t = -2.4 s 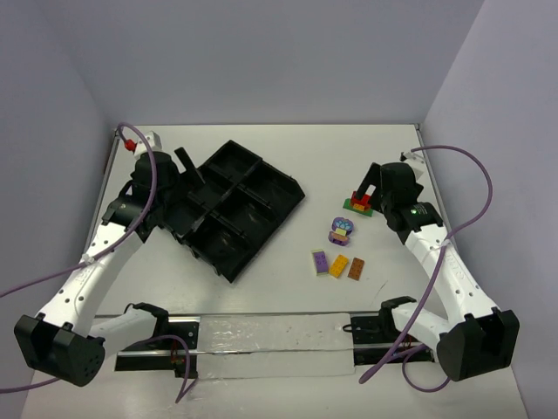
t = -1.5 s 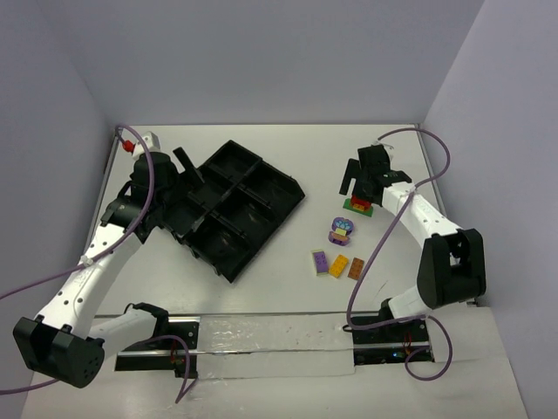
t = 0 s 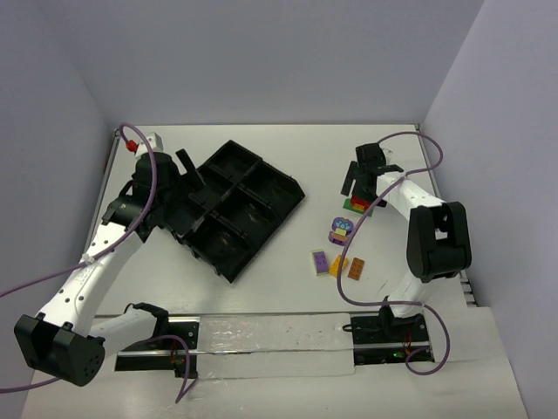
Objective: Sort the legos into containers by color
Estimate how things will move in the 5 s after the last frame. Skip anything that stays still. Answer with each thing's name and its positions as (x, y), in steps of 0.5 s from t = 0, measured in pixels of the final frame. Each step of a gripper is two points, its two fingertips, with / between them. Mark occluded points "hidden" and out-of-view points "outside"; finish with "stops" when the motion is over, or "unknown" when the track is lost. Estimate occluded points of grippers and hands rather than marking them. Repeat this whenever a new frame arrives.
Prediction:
red brick: (361, 200) (359, 198) (353, 190) (324, 189) (311, 192) (308, 193) (309, 192) (314, 187) (315, 183) (297, 179) (281, 178)
yellow brick with black stripes: (359, 205) (357, 202) (351, 194) (318, 193) (304, 194) (301, 195) (299, 196) (292, 199) (282, 198) (245, 178) (230, 170)
brown flat plate: (358, 207) (357, 204) (350, 196) (315, 194) (300, 196) (297, 197) (295, 198) (288, 202) (278, 203) (244, 184) (231, 176)
small green brick: (365, 210) (364, 208) (356, 199) (318, 200) (300, 203) (297, 205) (295, 206) (290, 211) (282, 212) (252, 192) (240, 184)
green square brick: (350, 205) (349, 203) (341, 194) (305, 194) (289, 196) (286, 197) (285, 199) (280, 204) (271, 206) (240, 190) (229, 182)
robot's left gripper: (173, 188)/(201, 175) (173, 188)/(200, 175) (200, 180)/(228, 176) (251, 189)/(272, 203) (265, 195)/(286, 217) (274, 190)/(293, 214) (288, 191)/(301, 210) (291, 196)/(297, 205) (272, 200)/(280, 209) (228, 177)/(238, 179) (221, 181)/(230, 179)
robot's right gripper: (350, 195)/(375, 203) (352, 196)/(371, 202) (344, 181)/(364, 188) (312, 184)/(327, 190) (302, 188)/(312, 195) (300, 188)/(309, 195) (299, 188)/(308, 196) (299, 189)/(308, 196) (310, 177)/(321, 185) (296, 179)/(314, 184) (268, 172)/(287, 176)

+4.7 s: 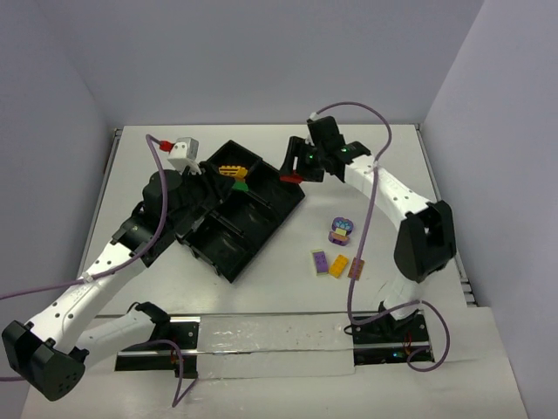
red brick: (291, 178) (276, 179) (264, 188) stops
yellow brick with black stripes: (233, 172) (229, 168) (225, 154) (232, 160) (243, 169) (243, 171) (242, 171) (239, 168) (234, 159) (232, 147) (232, 148)
brown flat plate: (233, 178) (230, 175) (226, 161) (231, 167) (240, 175) (240, 176) (239, 177) (237, 177) (233, 177) hidden hidden
small green brick: (242, 186) (239, 182) (234, 169) (239, 176) (246, 187) (247, 188) (246, 188) (243, 189) (230, 187) (211, 184) (199, 180)
green square brick: (230, 184) (228, 181) (224, 167) (229, 172) (235, 181) (236, 182) (236, 183) (232, 183) (221, 182) (203, 180) (192, 176)
robot's left gripper: (224, 178)/(233, 178) (220, 175)/(229, 172) (214, 162)/(223, 159) (224, 167)/(233, 165) (231, 173)/(239, 173) (232, 174)/(239, 174) (232, 174)/(239, 175) (227, 176)/(235, 177) (214, 181)/(223, 182) (192, 180)/(202, 178) (182, 175)/(192, 172)
robot's right gripper: (281, 174)/(300, 178) (266, 174)/(285, 177) (259, 174)/(283, 178) (264, 176)/(285, 176) (257, 163)/(273, 163) (245, 159)/(263, 169) (232, 167)/(245, 174) (233, 168)/(241, 172) (233, 142)/(240, 147) (232, 140)/(240, 144) (226, 146)/(234, 149)

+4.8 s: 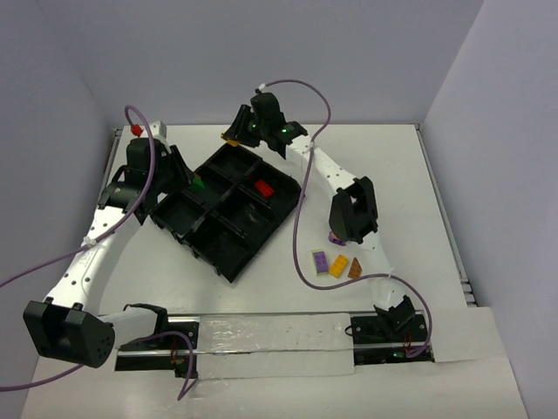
yellow brick with black stripes: (230, 140) (235, 161) (238, 171) stops
brown flat plate: hidden (194, 165) (212, 168) (236, 179) (243, 177) (240, 163) (238, 156) (238, 154) (238, 154) (237, 154) (228, 142)
small green brick: (199, 182) (198, 176) (217, 178) (241, 192) (248, 190) (247, 175) (246, 166) (246, 164) (246, 165) (245, 165) (243, 176)
green square brick: (192, 178) (191, 172) (208, 174) (231, 185) (238, 183) (235, 169) (234, 162) (234, 161) (233, 161) (233, 161) (223, 149)
robot's left gripper: (182, 177)/(193, 174) (181, 167)/(192, 164) (200, 165)/(209, 165) (233, 178)/(236, 181) (237, 175)/(239, 177) (229, 163)/(233, 162) (229, 156)/(231, 154) (228, 156)/(231, 153) (228, 155)/(231, 152) (228, 154)/(231, 151) (220, 142)/(223, 139)
robot's right gripper: (225, 137)/(233, 140) (222, 145)/(239, 151) (228, 132)/(246, 135) (246, 159)/(256, 155) (254, 186)/(263, 182) (255, 174)/(261, 174) (251, 168)/(256, 172) (246, 168)/(250, 173) (243, 163)/(243, 166) (243, 163)/(243, 166) (241, 182)/(244, 183)

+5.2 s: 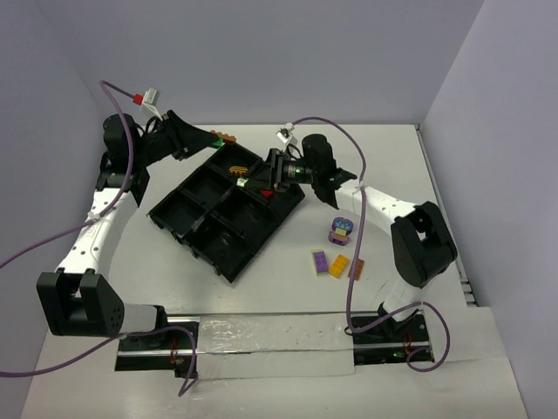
brown flat plate: (223, 136) (208, 142) (206, 144) (218, 153) (232, 165) (238, 172) (237, 171) (251, 162) (284, 138) (301, 139) (304, 142)
small green brick: (242, 182) (245, 195) (247, 225) stops
green square brick: (217, 143) (201, 148) (200, 149) (212, 158) (225, 170) (230, 177) (230, 177) (232, 180) (237, 185) (242, 200) (242, 215)
robot's left gripper: (214, 139)/(217, 135) (197, 145)/(202, 140) (194, 147)/(201, 142) (208, 150)/(213, 147) (228, 167)/(229, 168) (231, 168)/(232, 169) (231, 168)/(232, 169) (231, 171)/(232, 172) (226, 170)/(231, 169) (241, 202)/(248, 200) (229, 196)/(251, 190)
robot's right gripper: (246, 184)/(251, 186) (249, 197)/(258, 198) (234, 201)/(251, 202) (257, 171)/(267, 171) (246, 162)/(251, 159) (237, 176)/(239, 171) (239, 180)/(239, 177) (253, 164)/(255, 163) (279, 137)/(283, 140) (302, 150)/(309, 153) (302, 152)/(309, 155)

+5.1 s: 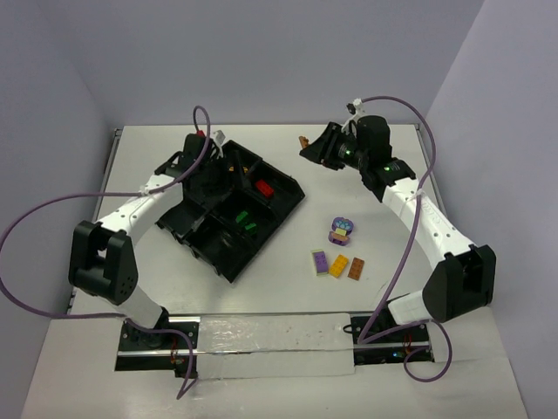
brown flat plate: (303, 142) (272, 146) (258, 146) (234, 162) (217, 164) (205, 174) (208, 201) stops
robot's left gripper: (227, 191)/(250, 185) (178, 161)/(202, 150) (177, 175)/(200, 159) (170, 179)/(193, 163) (152, 187)/(177, 170) (144, 199)/(170, 182) (142, 200)/(170, 184) (159, 189)/(187, 178) (165, 186)/(194, 176) stops
robot's right gripper: (301, 152)/(309, 155) (275, 155)/(283, 156) (260, 157)/(269, 156) (236, 169)/(244, 164) (220, 175)/(228, 171) (207, 177)/(216, 172) (215, 173)/(231, 167) (312, 178)/(331, 184) (303, 238)/(324, 241) (309, 259)/(328, 261) (310, 260)/(328, 261)

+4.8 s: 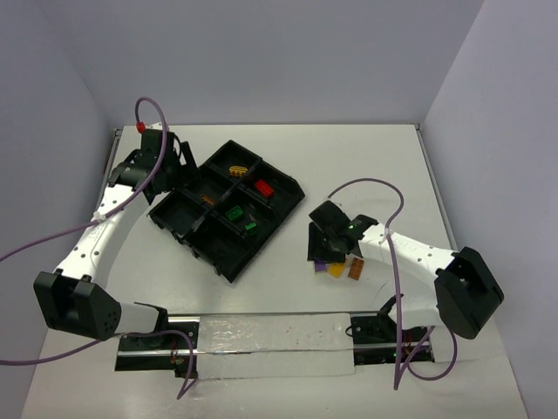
purple rounded brick: (319, 261) (315, 256) (296, 231) (269, 202) (251, 181) (245, 174) (243, 171) (242, 170) (240, 169) (241, 172) (258, 167)
lime curved brick: hidden hidden (286, 220) (259, 196) (241, 173) (234, 166) (231, 163) (230, 162) (229, 161) (230, 164) (230, 167)
small lime brick: (319, 269) (315, 264) (293, 239) (264, 210) (246, 188) (240, 182) (238, 179) (237, 178) (236, 178) (237, 180) (254, 175)
robot's left gripper: (166, 185)/(195, 176) (165, 185)/(194, 176) (180, 185)/(207, 177) (226, 177)/(243, 172) (229, 176)/(238, 171) (229, 177)/(232, 171) (229, 164)/(229, 160) stops
robot's right gripper: (309, 259)/(326, 260) (315, 260)/(324, 261) (298, 238)/(308, 238) (263, 199)/(270, 200) (248, 177)/(251, 180) (244, 173)/(245, 176) (242, 169)/(242, 173) (241, 168)/(242, 172) (239, 168)/(239, 172) (240, 169)/(240, 172) (258, 164)/(258, 168)

